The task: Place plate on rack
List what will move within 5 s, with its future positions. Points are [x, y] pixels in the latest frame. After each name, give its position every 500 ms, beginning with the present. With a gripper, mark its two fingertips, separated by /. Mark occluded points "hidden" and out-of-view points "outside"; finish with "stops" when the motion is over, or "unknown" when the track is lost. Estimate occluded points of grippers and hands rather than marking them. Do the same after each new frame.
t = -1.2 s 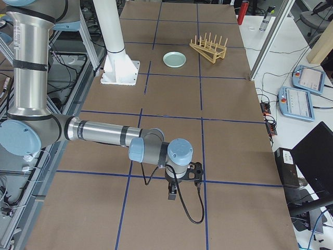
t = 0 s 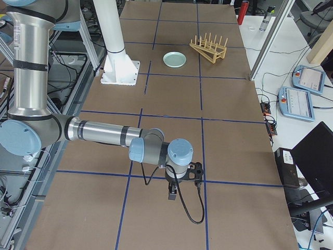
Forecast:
pale green plate: [174, 59] [174, 59] [174, 59] [174, 59] [174, 59] [174, 59] [175, 60] [183, 52] [199, 36] [214, 23] [219, 25]
right gripper: outside [201, 29]/[197, 25] [195, 45]/[191, 41] [188, 64]/[183, 59] [184, 67]/[180, 62] [181, 68]/[178, 64] [180, 65]/[179, 63] [188, 52]/[188, 50] [203, 30]/[203, 29] [217, 12]/[218, 11] [221, 14]/[223, 13]

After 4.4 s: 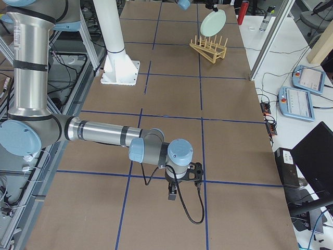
pale green plate: [213, 23] [218, 25] [222, 27] [222, 30] [222, 33] [221, 36] [220, 39] stops
right gripper: [216, 11]/[217, 10] [221, 14]/[222, 13] [224, 16]/[226, 15] [224, 20]/[226, 19] [222, 22]/[225, 21] [218, 23]/[222, 21] [214, 25]/[219, 22] [207, 20]/[211, 17] [199, 10]/[200, 6] outside outside

